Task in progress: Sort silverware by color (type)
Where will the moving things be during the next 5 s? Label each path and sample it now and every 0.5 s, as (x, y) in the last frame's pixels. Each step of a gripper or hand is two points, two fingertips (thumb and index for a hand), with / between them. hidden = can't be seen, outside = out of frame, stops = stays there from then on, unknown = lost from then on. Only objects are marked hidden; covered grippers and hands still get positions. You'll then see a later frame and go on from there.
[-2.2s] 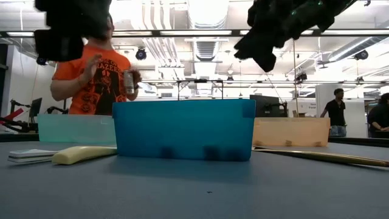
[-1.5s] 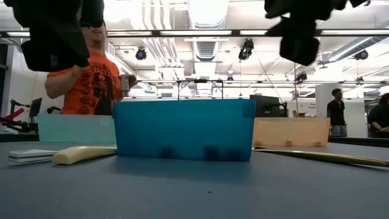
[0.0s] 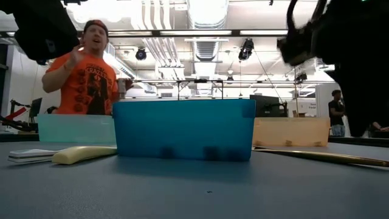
blue plastic bin: (184, 130) (184, 130) (184, 130) (184, 130) (184, 130) (184, 130) (184, 130) (182, 130) (178, 130) stops
gold utensil: (321, 156) (321, 156) (321, 156) (321, 156) (321, 156) (321, 156) (321, 156) (322, 156) (323, 155) (332, 125) (351, 54)
hand on the left: (86, 54)/(82, 45) (113, 54)/(111, 46) (141, 54)/(140, 47) (147, 53)/(143, 43) (152, 56)/(144, 45) (169, 61)/(164, 56) (183, 63)/(180, 57) (211, 63)/(209, 57) (255, 61)/(255, 55) (278, 61)/(279, 55) (267, 62)/(269, 60)
hand on the right: (117, 82)/(127, 80) (136, 80)/(146, 79) (154, 78)/(165, 77) (173, 76)/(183, 74) (191, 75)/(201, 73) (206, 78)/(215, 75) (216, 80)/(225, 78) (232, 83)/(242, 81) (257, 82)/(269, 80) (279, 80)/(290, 77) (294, 76)/(305, 72)
robot's left gripper: (76, 42)/(74, 37) (81, 38)/(79, 33) (83, 37)/(81, 32) (84, 37)/(83, 32) (87, 38)/(85, 32) (87, 38)/(86, 32) (88, 37)/(86, 31) (88, 36)/(86, 31) (88, 36)/(87, 31) (99, 14)/(97, 8) outside
robot's right gripper: (358, 136)/(359, 136) (318, 131)/(319, 130) (325, 131)/(325, 132) (319, 141)/(318, 139) (314, 141)/(315, 139) (309, 145)/(311, 142) (311, 153)/(312, 148) (317, 154)/(317, 148) (319, 157)/(320, 157) (318, 140)/(318, 140) (306, 45)/(306, 46)

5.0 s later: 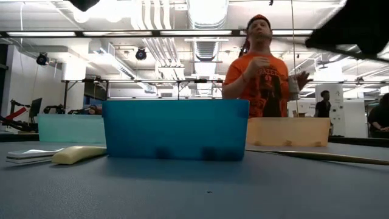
gold utensil: (351, 54) hidden hidden hidden hidden hidden hidden (150, 2) (110, 43) (89, 77) hidden
hand on the left: (267, 62)/(269, 60) (283, 68)/(286, 69) (298, 75)/(303, 78) (304, 77)/(310, 81) (298, 76)/(304, 81) (296, 76)/(302, 81) (294, 76)/(299, 80) (291, 75)/(296, 79) (290, 74)/(295, 79) (289, 73)/(295, 77) (308, 76)/(315, 80)
hand on the right: (294, 76)/(305, 72) (298, 75)/(306, 72) (302, 73)/(306, 73) (300, 72)/(301, 73) (293, 70)/(293, 72) (291, 70)/(291, 72) (304, 64)/(307, 62) (294, 31)/(293, 26) (290, 21)/(287, 16) (290, 37)/(287, 32) (303, 55)/(304, 50)
robot's left gripper: outside outside outside outside outside outside outside outside (122, 31)/(122, 31) (98, 71)/(98, 71) (100, 91)/(100, 91)
robot's right gripper: (306, 45)/(306, 46) outside outside outside outside outside outside outside (202, 7)/(208, 13) (206, 52)/(210, 53) (212, 64)/(216, 64)

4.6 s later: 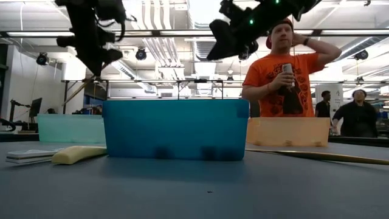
hand on the left: (289, 72)/(295, 77) (313, 77)/(320, 81) (338, 82)/(345, 85) outside outside outside outside outside outside outside outside
hand on the right: (290, 41)/(287, 37) (306, 58)/(308, 54) (322, 74)/(329, 71) outside outside outside outside outside outside outside outside
robot's left gripper: (98, 75)/(98, 75) (100, 95)/(100, 95) (97, 107)/(97, 107) (94, 109)/(94, 109) (91, 109)/(91, 109) (92, 109)/(92, 109) (91, 108)/(93, 110) (90, 108)/(94, 111) (105, 112)/(106, 114) (118, 115)/(118, 115) (122, 119)/(122, 119)
robot's right gripper: (208, 58)/(213, 59) (212, 65)/(216, 64) (215, 60)/(219, 59) (214, 60)/(218, 59) (215, 61)/(219, 60) (216, 62)/(219, 60) (216, 62)/(219, 61) (216, 62)/(219, 61) (218, 65)/(222, 63) (222, 69)/(225, 67) (224, 73)/(227, 71)

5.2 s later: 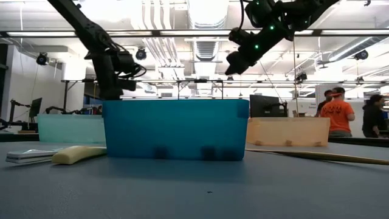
robot's left gripper: (117, 120)/(117, 120) (111, 128)/(111, 128) (108, 133)/(108, 133) (106, 136)/(106, 136) (102, 137)/(102, 137) (99, 134)/(99, 134) (99, 131)/(99, 131) (123, 106)/(123, 106) (138, 90)/(138, 90) (143, 85)/(143, 85) (136, 82)/(136, 82)
robot's right gripper: (226, 74)/(229, 72) (226, 74)/(229, 72) (227, 74)/(229, 72) (227, 74)/(229, 72) (227, 74)/(229, 72) (227, 74)/(230, 72) (227, 74)/(230, 73) (231, 83)/(235, 82) (222, 80)/(225, 81) (218, 75)/(221, 78) (231, 76)/(234, 81)

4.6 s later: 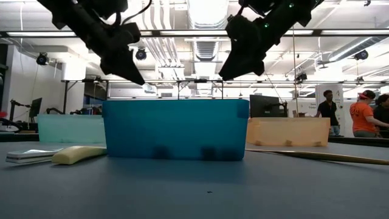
robot's left gripper: (143, 83)/(143, 83) (133, 82)/(133, 82) (116, 75)/(116, 75) (96, 67)/(96, 67) (72, 76)/(72, 76) (68, 88)/(68, 88) (61, 116)/(61, 116) (53, 124)/(53, 124) (53, 131)/(43, 119) (66, 135)/(60, 123) (66, 156)/(63, 151)
robot's right gripper: (220, 75)/(223, 79) (236, 76)/(238, 81) (254, 63)/(255, 72) (272, 53)/(272, 64) (274, 61)/(273, 70) (269, 62)/(269, 71) (266, 63)/(266, 71) (253, 66)/(253, 68) stops

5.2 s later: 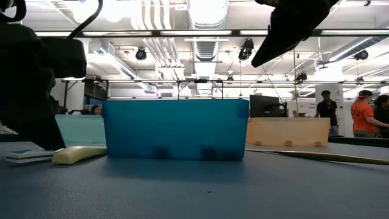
white-handled knife: (37, 155) (30, 151) (30, 151) (30, 151) (30, 151) (30, 151) (30, 151) (30, 151) (29, 151) (32, 135) (35, 120)
robot's left gripper: (60, 158)/(57, 154) (35, 148)/(31, 146) (59, 126)/(57, 123) (67, 126)/(65, 130) (62, 136)/(62, 141) (63, 140)/(63, 147) (61, 152)/(62, 158) (61, 155)/(61, 158) (62, 156)/(62, 156) (56, 145)/(56, 145) (65, 113)/(66, 113)

